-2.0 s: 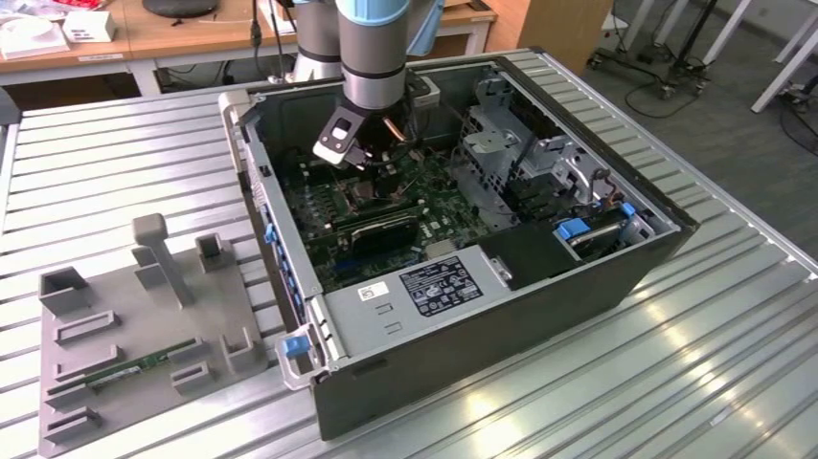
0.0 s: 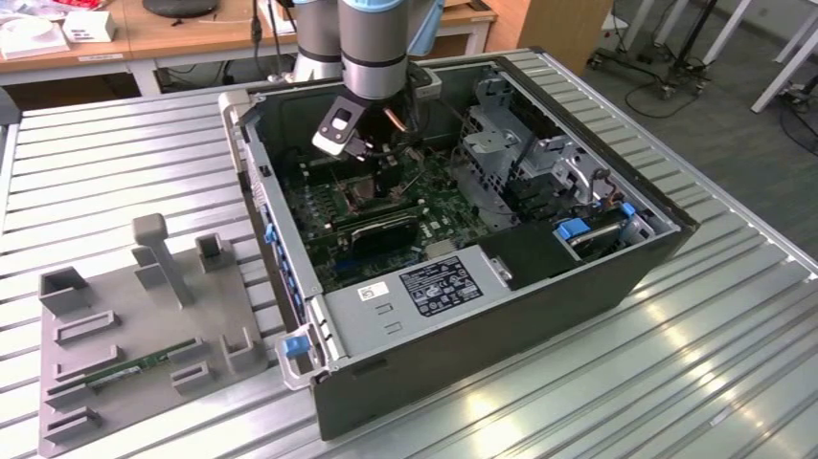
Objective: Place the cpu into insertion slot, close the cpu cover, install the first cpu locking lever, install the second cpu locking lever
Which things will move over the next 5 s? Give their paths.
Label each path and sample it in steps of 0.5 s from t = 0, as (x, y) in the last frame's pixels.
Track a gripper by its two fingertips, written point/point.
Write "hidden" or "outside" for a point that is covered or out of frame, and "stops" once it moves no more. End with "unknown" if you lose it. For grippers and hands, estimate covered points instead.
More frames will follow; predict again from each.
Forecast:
square CPU chip: (385, 187) (383, 187) (381, 187) (380, 186) (378, 185) (377, 184) (375, 183) stops

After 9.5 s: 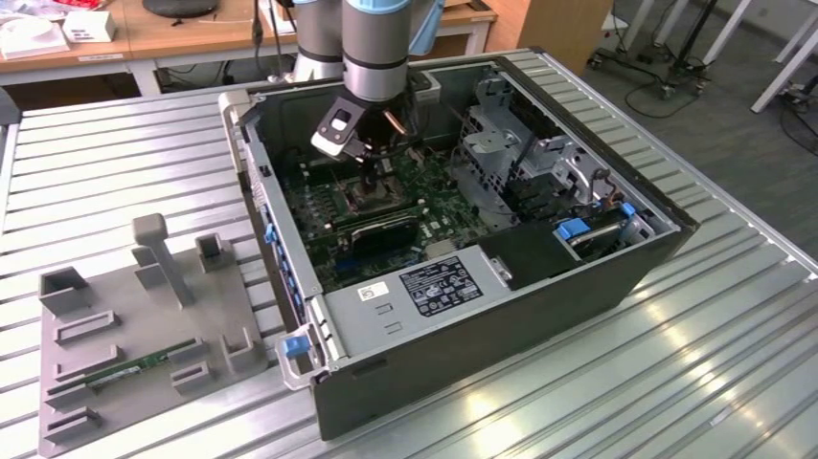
gripper: (371, 191)/(371, 191) (371, 188)/(371, 187) (371, 181)/(371, 180) (372, 174)/(372, 173) stops

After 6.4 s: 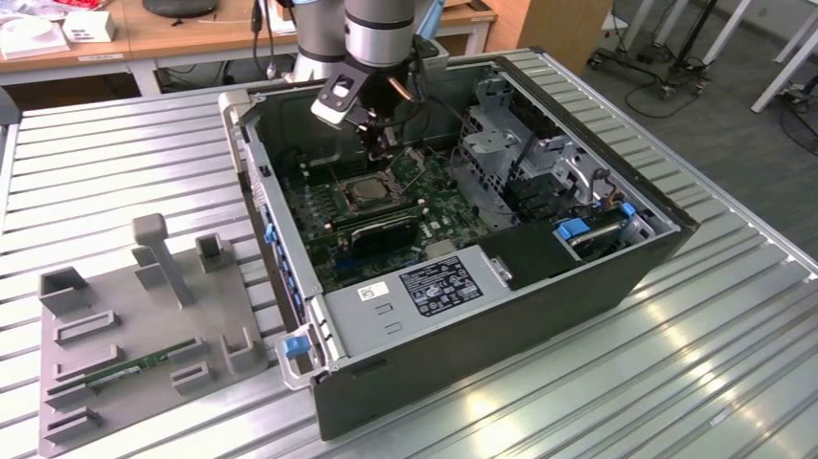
gripper: (373, 171)/(373, 171) (374, 167)/(374, 167) (374, 164)/(374, 163) (374, 163)/(374, 163) (379, 162)/(379, 162) (387, 160)/(387, 160) (395, 158)/(395, 158) (404, 156)/(404, 156) (412, 154)/(411, 154) (419, 152)/(419, 152) (425, 151)/(425, 151)

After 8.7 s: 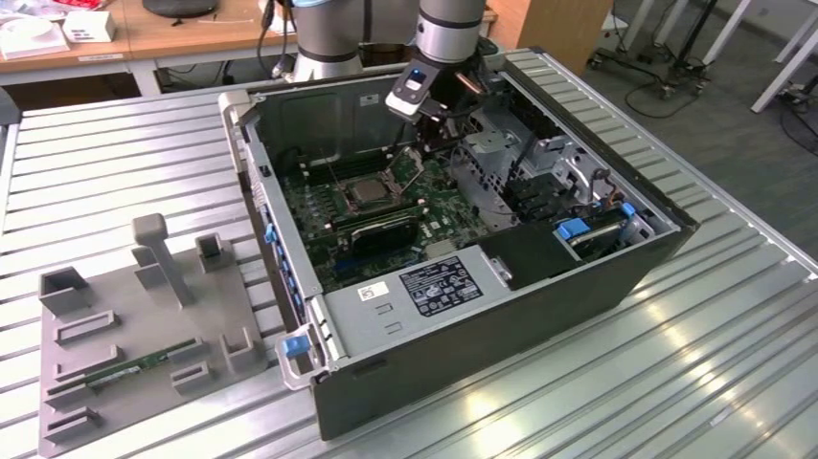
metal CPU socket cover: (405, 168) (401, 168) (396, 168) (390, 168) (376, 184) (371, 190) stops
gripper: (425, 161)/(425, 161) (420, 162)/(420, 162) (412, 165)/(411, 164) (401, 167)/(401, 167) (392, 170)/(392, 169) (388, 171)/(388, 170) (388, 171)/(388, 170) (387, 171)/(387, 171) (387, 171)/(387, 171) (384, 172)/(384, 172) (378, 174)/(378, 174)

